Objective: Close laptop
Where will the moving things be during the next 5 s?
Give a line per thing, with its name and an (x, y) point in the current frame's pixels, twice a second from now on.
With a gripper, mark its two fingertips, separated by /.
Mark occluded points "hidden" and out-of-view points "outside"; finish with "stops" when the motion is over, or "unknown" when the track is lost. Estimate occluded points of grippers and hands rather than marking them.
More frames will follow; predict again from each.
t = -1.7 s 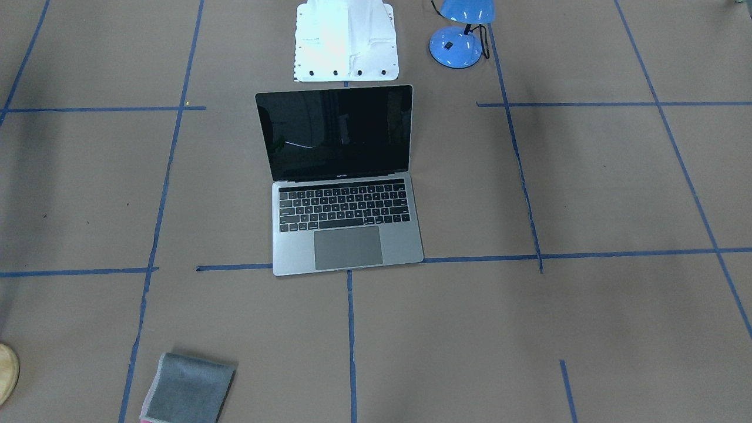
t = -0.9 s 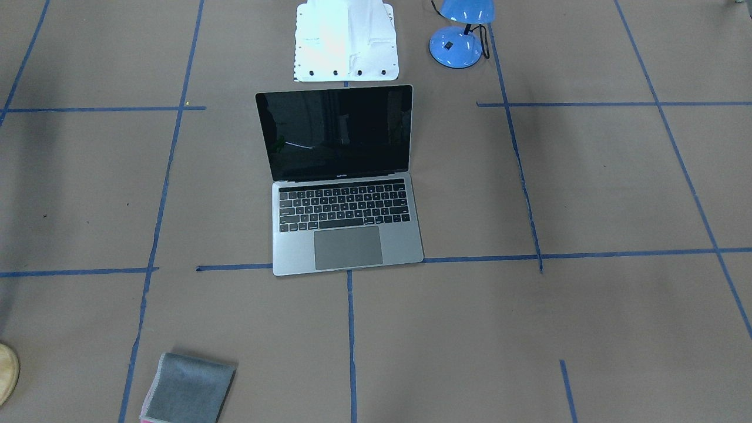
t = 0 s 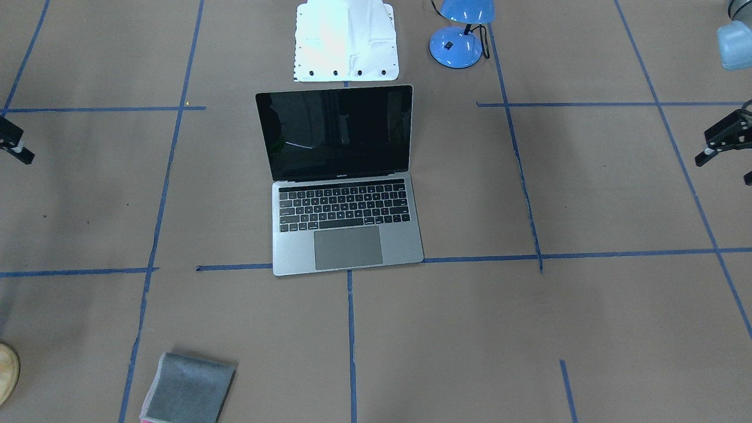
robot's left gripper: (744, 180)/(699, 163) (617, 169)/(584, 147) (520, 144)/(493, 123) (468, 117)/(446, 100) (437, 96)/(437, 95) (411, 88)/(411, 88) (402, 91)/(401, 90) (400, 87)/(400, 87) (399, 83)/(399, 83) (400, 89)/(399, 89) (406, 105)/(406, 105)
robot's right gripper: (29, 161)/outside (108, 133)/(75, 147) (166, 109)/(137, 127) (192, 88)/(171, 103) (215, 86)/(215, 86) (235, 74)/(235, 74) (241, 77)/(241, 77) (252, 79)/(252, 79) (259, 89)/(259, 89) (263, 101)/(263, 101) (264, 111)/(264, 111)

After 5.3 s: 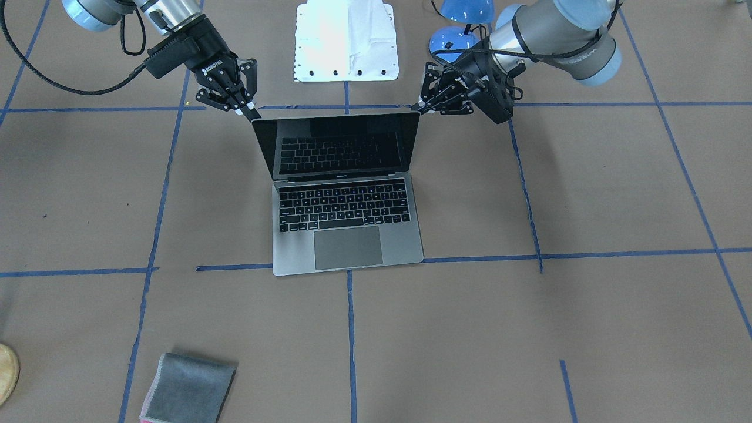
silver laptop: (342, 192) (344, 205) (345, 219) stops
robot's left gripper: (412, 114)/(412, 114) (418, 129)/(418, 129) (415, 158)/(415, 158) (421, 189)/(421, 189) (421, 224)/(421, 224) (418, 245)/(417, 245) (428, 244)/(419, 243) (514, 246)/(480, 245) (643, 222)/(596, 215) outside/(743, 167) outside
robot's right gripper: (258, 123)/(258, 123) (261, 150)/(261, 150) (264, 172)/(264, 172) (264, 200)/(264, 200) (269, 232)/(269, 232) (267, 254)/(267, 254) (253, 257)/(248, 257) (197, 258)/(155, 257) (63, 248)/(6, 255) outside outside

